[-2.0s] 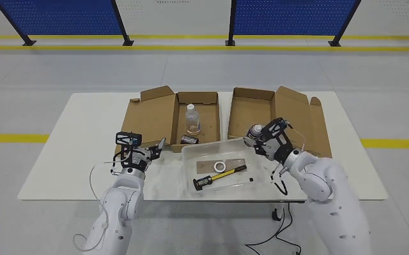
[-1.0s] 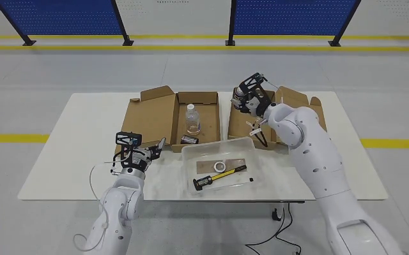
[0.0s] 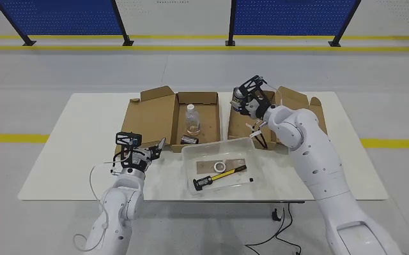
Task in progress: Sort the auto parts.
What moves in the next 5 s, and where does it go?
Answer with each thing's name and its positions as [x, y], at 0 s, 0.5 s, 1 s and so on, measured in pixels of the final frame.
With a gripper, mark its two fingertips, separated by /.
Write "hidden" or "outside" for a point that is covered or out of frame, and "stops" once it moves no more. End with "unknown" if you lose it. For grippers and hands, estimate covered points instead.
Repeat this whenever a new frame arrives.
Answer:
small spray can with white cap: [238, 99] [220, 119] [210, 126] [207, 128] [206, 130] [207, 132] [209, 132] [210, 133] [212, 134] [214, 136] [214, 136]
robot's right gripper: [240, 75]/[251, 68] [221, 95]/[230, 88] [210, 103]/[219, 95] [206, 106]/[214, 99] [206, 107]/[214, 100] [207, 108]/[216, 102] [208, 108]/[217, 103] [208, 110]/[218, 104] [208, 112]/[222, 104] [206, 110]/[226, 99] [205, 105]/[224, 91]

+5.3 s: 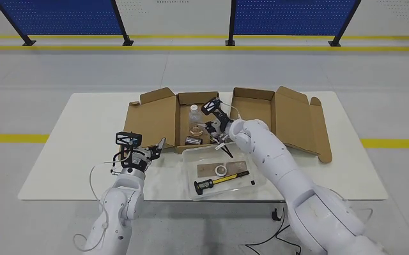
white tape roll: [221, 170] [221, 170] [221, 170] [221, 170] [221, 170] [221, 170] [221, 169] [219, 164] [219, 155] [221, 146] [236, 125]
robot's right gripper: [203, 100]/[223, 84] [207, 101]/[225, 85] [227, 134]/[243, 110] [229, 149]/[240, 128] [226, 143]/[234, 129] [224, 146]/[230, 133] [225, 146]/[229, 137] [225, 137]/[225, 136] [223, 126]/[223, 125] [224, 118]/[225, 118] [236, 98]/[237, 98]

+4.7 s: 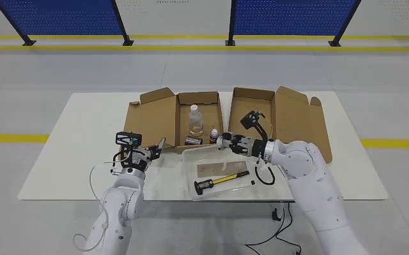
white tape roll: [221, 143] [246, 113] [260, 108] [261, 119] [262, 123] [263, 126] stops
robot's right gripper: [225, 115]/[226, 114] [252, 84]/[253, 84] [274, 79]/[275, 79] [271, 94]/[272, 94] [267, 99]/[278, 99] [254, 89]/[276, 84] [239, 115]/[267, 89] [222, 154]/[237, 121] [221, 162]/[232, 129] stops

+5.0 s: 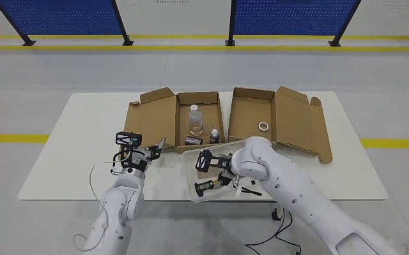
black and yellow caliper: [220, 182] [220, 182] [220, 182] [220, 182] [220, 182] [220, 181] [220, 180] [220, 176] [219, 170] [219, 166] [219, 166]
robot's right gripper: [220, 164]/[230, 131] [222, 160]/[231, 130] [221, 159]/[228, 137] [214, 165]/[217, 145] [213, 166]/[214, 150] [212, 164]/[212, 154] [212, 158]/[214, 151] [209, 152]/[211, 145] [215, 140]/[216, 136] [226, 136]/[226, 136] [223, 146]/[225, 133]

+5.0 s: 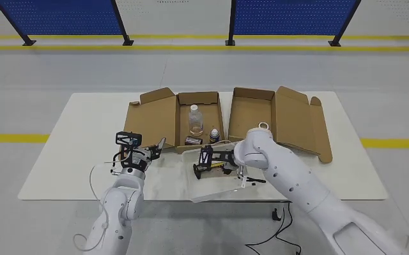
black and yellow caliper: [219, 166] [219, 166] [219, 166] [219, 168] [220, 171] [220, 172] [220, 172] [219, 171] [218, 171] [213, 168] [210, 163]
robot's right gripper: [223, 146]/[225, 133] [217, 153]/[217, 131] [216, 156]/[215, 133] [216, 155]/[216, 137] [216, 156]/[216, 141] [213, 154]/[213, 140] [213, 153]/[213, 141] [212, 154]/[212, 139] [210, 150]/[211, 143] [207, 146]/[208, 139] [202, 138]/[203, 131]

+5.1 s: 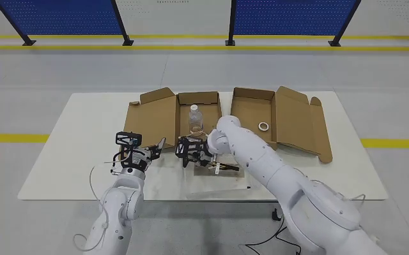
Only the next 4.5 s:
black and yellow caliper: [210, 162] [216, 158] [222, 153] [228, 149] [244, 136] [261, 123] [274, 113] [272, 112] [269, 112] [268, 105]
robot's right gripper: [201, 138]/[203, 130] [206, 135]/[209, 128] [217, 130]/[222, 123] [221, 119]/[227, 112] [245, 94]/[252, 88] [264, 84]/[272, 79] [279, 75]/[286, 73] [276, 74]/[284, 72] [274, 74]/[281, 73] [276, 66]/[284, 66]

